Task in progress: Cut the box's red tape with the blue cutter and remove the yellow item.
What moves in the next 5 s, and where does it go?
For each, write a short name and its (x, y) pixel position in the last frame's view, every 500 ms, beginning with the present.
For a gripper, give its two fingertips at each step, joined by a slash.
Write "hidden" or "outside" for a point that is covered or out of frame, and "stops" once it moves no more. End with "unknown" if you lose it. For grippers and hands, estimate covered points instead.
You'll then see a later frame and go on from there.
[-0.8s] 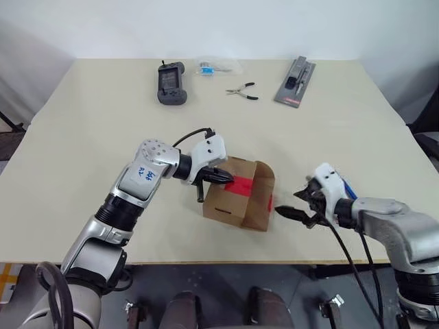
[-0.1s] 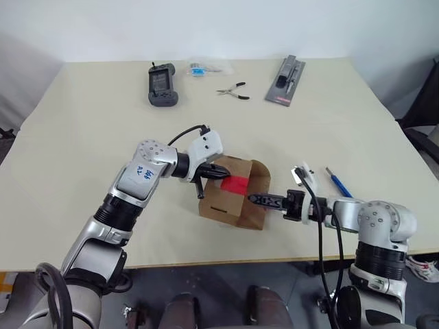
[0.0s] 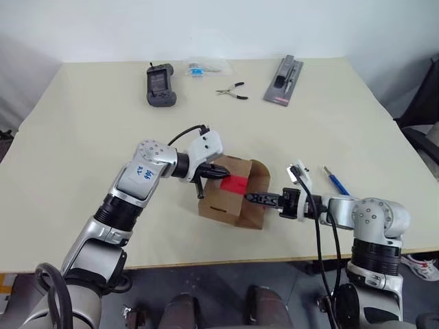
cardboard box with red tape: (235, 193) (235, 193) (235, 193) (242, 184) (253, 176) (261, 174) (262, 173) (260, 174) (255, 178) (254, 184) (260, 184)
yellow and white egg-shaped item: hidden hidden hidden hidden hidden hidden hidden (238, 179) (232, 179) (230, 187) (232, 191)
left gripper: (230, 175)/(229, 172) (232, 173)/(230, 170) (233, 172)/(231, 168) (230, 172)/(228, 169) (229, 171)/(228, 167) (237, 142)/(235, 139) (245, 170)/(243, 167) (230, 173)/(228, 170) (220, 176)/(218, 172) (214, 190)/(212, 186) (207, 195)/(203, 181)
right gripper: (244, 196)/(248, 198) (246, 197)/(250, 197) (249, 198)/(252, 197) (255, 182)/(257, 181) (262, 170)/(264, 169) (272, 168)/(274, 166) (276, 166)/(278, 164) (284, 166)/(286, 164) (285, 173)/(287, 171) (279, 180)/(281, 178) (280, 178)/(290, 166)

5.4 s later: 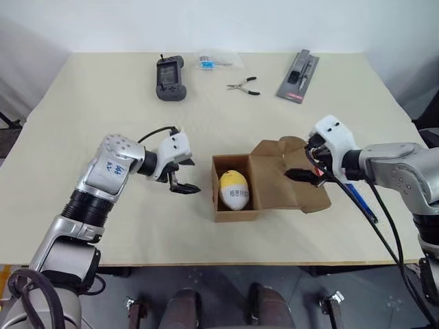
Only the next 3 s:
cardboard box with red tape: (266, 181) (267, 180) (270, 184) (264, 186) (259, 187) stops
yellow and white egg-shaped item: (234, 190) (233, 190) (234, 191) (229, 153) (223, 115) (162, 127) (134, 150)
left gripper: (201, 190)/(195, 164) (237, 173)/(234, 144) (237, 204)/(243, 181) (232, 158)/(233, 142) (227, 113)/(223, 104) (165, 126)/(153, 111) (134, 151)/(110, 130)
right gripper: (285, 173)/(305, 148) (318, 161)/(344, 138) (325, 179)/(352, 149) (324, 178)/(347, 145) (323, 176)/(342, 141) (317, 172)/(331, 135) (309, 171)/(318, 136)

